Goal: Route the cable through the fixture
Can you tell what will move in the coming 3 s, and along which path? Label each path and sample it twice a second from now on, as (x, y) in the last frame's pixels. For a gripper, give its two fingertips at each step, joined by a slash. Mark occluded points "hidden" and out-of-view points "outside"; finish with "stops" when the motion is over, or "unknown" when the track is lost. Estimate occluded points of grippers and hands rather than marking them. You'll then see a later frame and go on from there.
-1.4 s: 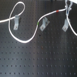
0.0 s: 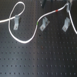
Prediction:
white cable: (37, 23) (36, 23) (35, 23) (34, 23) (34, 23) (34, 23) (33, 23)
robot gripper: (68, 12)/(70, 12) (67, 13)/(68, 12) (64, 14)/(66, 13) (63, 14)/(65, 14) (63, 16)/(65, 15) (62, 17)/(63, 16) (59, 17)/(61, 17)

